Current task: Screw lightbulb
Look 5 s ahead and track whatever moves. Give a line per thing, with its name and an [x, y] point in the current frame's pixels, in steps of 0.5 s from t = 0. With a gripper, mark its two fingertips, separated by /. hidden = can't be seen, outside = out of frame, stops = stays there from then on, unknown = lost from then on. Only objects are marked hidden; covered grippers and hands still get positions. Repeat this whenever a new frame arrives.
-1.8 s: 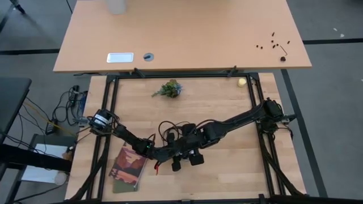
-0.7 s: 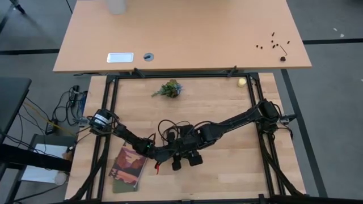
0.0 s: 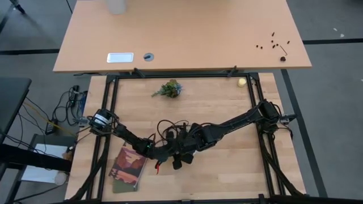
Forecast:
round silver lamp base: [189, 149] [189, 149] hidden hidden hidden hidden [188, 151] [188, 152] [188, 153] [188, 154] [188, 156]
robot's left gripper: [187, 144]/[189, 151] [187, 143]/[189, 150] [187, 144]/[189, 151] [187, 144]/[189, 151] [187, 145]/[189, 151] [187, 145]/[189, 152] [187, 145]/[189, 152] [187, 145]/[190, 151] [187, 146]/[189, 153] [187, 146]/[188, 153] [187, 152]/[188, 159]
robot's right gripper: [183, 149]/[187, 139] [181, 148]/[186, 138] [186, 154]/[183, 141] [189, 154]/[180, 144] [188, 155]/[181, 143] [186, 154]/[184, 143] [184, 151]/[187, 140] [182, 148]/[188, 139] [183, 150]/[188, 138] [196, 157]/[198, 143] [196, 166]/[199, 152]

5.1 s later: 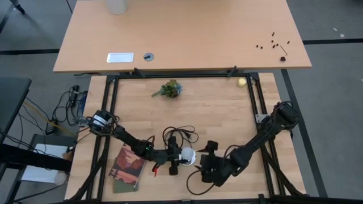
white lightbulb: [187, 154] [187, 154] [188, 154] [188, 153] [189, 151] [190, 148] [190, 150] [190, 153] [191, 152] [191, 150] [192, 145]
round silver lamp base: [188, 158] [188, 158] [188, 158] [189, 156] [190, 154] [191, 152] [191, 154] [192, 156] [192, 156] [191, 153] [191, 149]
robot's left gripper: [187, 152]/[188, 160] [188, 152]/[188, 159] [189, 151]/[189, 159] [192, 150]/[193, 158] [192, 150]/[193, 158] [193, 148]/[194, 156] [193, 147]/[195, 154] [193, 151]/[194, 158] [192, 150]/[193, 157] [190, 148]/[191, 155] [190, 142]/[192, 150]
robot's right gripper: [195, 165]/[197, 151] [187, 162]/[189, 148] [186, 159]/[186, 147] [185, 159]/[185, 147] [185, 157]/[186, 147] [186, 152]/[188, 143] [185, 150]/[189, 141] [185, 161]/[188, 145] [194, 163]/[195, 147] [202, 161]/[205, 145] [202, 154]/[204, 139]

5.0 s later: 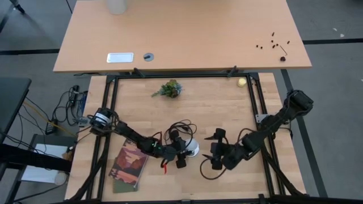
white lightbulb: [192, 145] [192, 141] [191, 139] stops
robot's left gripper: [190, 142]/[192, 150] [190, 138]/[193, 145] [190, 136]/[193, 143] [188, 137]/[191, 145] [185, 136]/[188, 144] [175, 137]/[176, 146] [159, 136]/[161, 144] [157, 136]/[158, 146] [151, 139]/[153, 148] [151, 141]/[153, 150] [161, 136]/[164, 144]
robot's right gripper: [202, 154]/[204, 139] [204, 137]/[206, 123] [210, 138]/[210, 125] [213, 148]/[213, 135] [212, 149]/[212, 136] [209, 145]/[209, 131] [207, 145]/[207, 132] [202, 141]/[202, 128] [203, 136]/[203, 123] stops

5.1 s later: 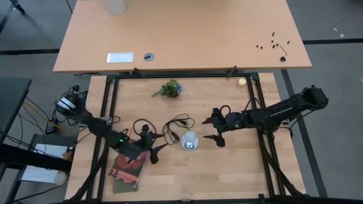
robot's left gripper: [165, 135]/[168, 143] [180, 137]/[184, 145] [186, 138]/[189, 146] [187, 135]/[190, 144] [189, 134]/[191, 143] [189, 129]/[192, 137] stops
robot's right gripper: [203, 136]/[202, 123] [201, 138]/[200, 125] [203, 139]/[203, 126] [202, 148]/[203, 134] [194, 144]/[196, 131] [193, 144]/[196, 131] [201, 141]/[204, 128] [200, 142]/[202, 128] [194, 142]/[197, 129] [189, 141]/[192, 129] [187, 137]/[190, 125]

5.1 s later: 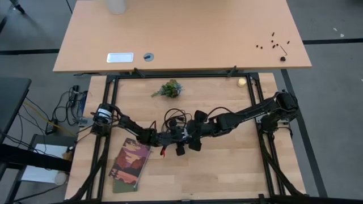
robot's right gripper: [187, 137]/[190, 125] [185, 137]/[189, 125] [185, 135]/[187, 123] [187, 137]/[186, 127] [193, 139]/[187, 131] [197, 141]/[194, 126] [194, 140]/[195, 126] [191, 141]/[194, 127] [192, 141]/[195, 127] [188, 140]/[190, 127] [186, 139]/[187, 128]

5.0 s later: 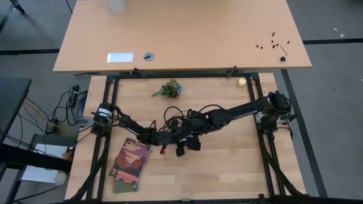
robot's right gripper: [186, 139]/[187, 128] [190, 142]/[185, 133] [192, 143]/[184, 135] [191, 146]/[189, 132] [188, 143]/[190, 132] [193, 144]/[186, 135] [193, 145]/[186, 135] [190, 147]/[192, 133] [188, 143]/[190, 132] [193, 146]/[186, 138] [193, 145]/[185, 136]

